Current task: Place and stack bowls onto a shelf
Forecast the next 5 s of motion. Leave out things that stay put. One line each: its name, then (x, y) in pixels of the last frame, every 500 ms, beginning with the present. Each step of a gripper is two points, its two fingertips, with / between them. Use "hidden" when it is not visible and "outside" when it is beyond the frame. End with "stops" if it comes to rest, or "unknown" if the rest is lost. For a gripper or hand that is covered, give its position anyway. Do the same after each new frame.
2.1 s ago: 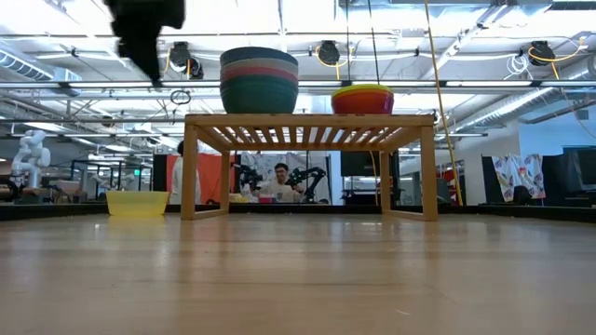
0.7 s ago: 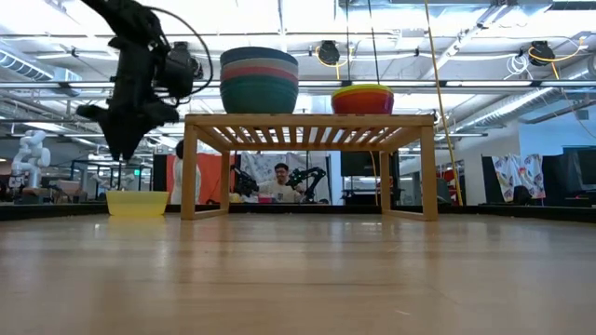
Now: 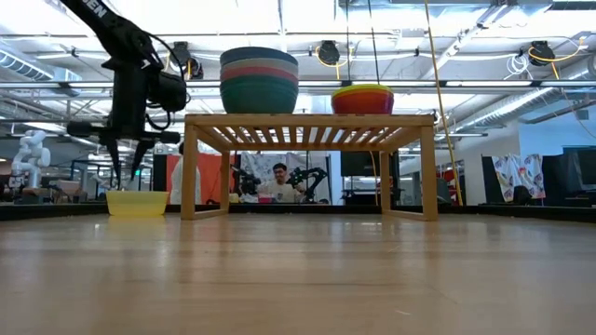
translucent yellow bowl: (137, 203) (137, 203) (137, 203) (140, 204) (140, 204) (140, 204) (147, 203) (151, 204) (149, 198) (143, 179) (137, 161)
robot's left gripper: (122, 160)/(134, 161) (111, 159)/(123, 161) (95, 169)/(108, 172) (108, 176)/(121, 176) (129, 168)/(141, 167) (115, 169)/(127, 169) (121, 175)/(133, 175) (136, 172)/(147, 170) (134, 185)/(146, 184) (142, 189)/(143, 189) (132, 171)/(132, 171)

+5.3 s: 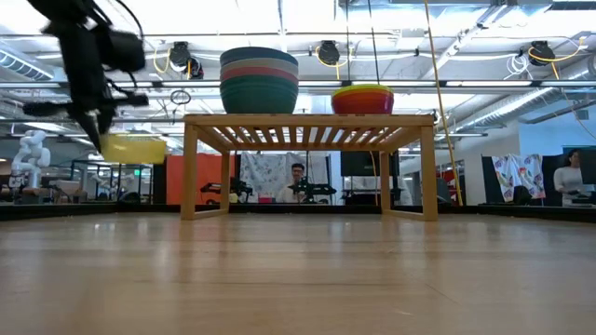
translucent yellow bowl: (133, 149) hidden hidden hidden hidden (316, 1) (324, 2) (332, 3) (334, 4) (338, 5) (342, 7)
robot's left gripper: (107, 132)/(107, 132) (110, 62)/(110, 61) (142, 6)/(142, 6) outside outside outside outside outside outside outside outside

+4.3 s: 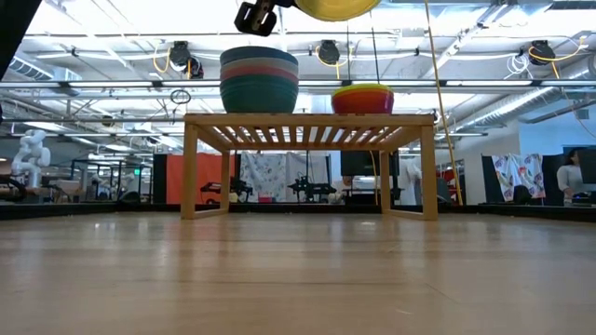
translucent yellow bowl: (336, 5) (340, 6) (344, 8) (348, 9) (355, 33) (361, 56) (363, 79) (359, 93) (361, 95) stops
robot's right gripper: outside outside outside outside outside (384, 36)/(384, 36) (376, 75)/(376, 75) (371, 86)/(371, 86) (370, 84)/(366, 86) (382, 38)/(376, 40) outside

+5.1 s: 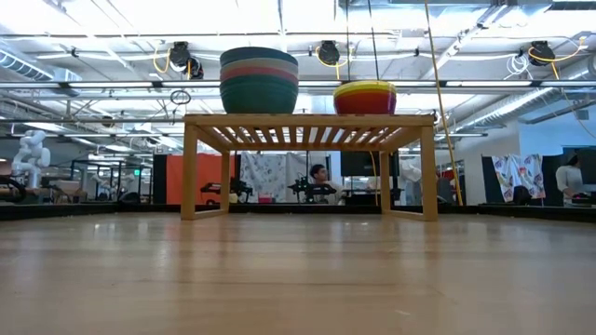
robot's left gripper: outside outside outside outside outside outside outside outside outside outside (153, 41)/(150, 38)
robot's right gripper: outside outside outside outside outside outside outside outside outside/(506, 2) (474, 30)/(474, 37) (453, 73)/(454, 78)

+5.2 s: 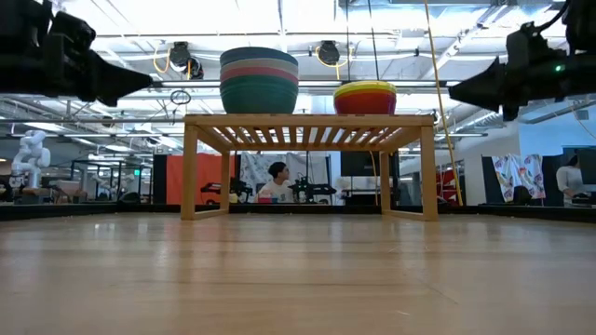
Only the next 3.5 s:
robot's left gripper: (159, 59)/(158, 56) (164, 75)/(163, 73) stops
robot's right gripper: (450, 85)/(451, 90) (448, 110)/(450, 114) (446, 118)/(448, 121) stops

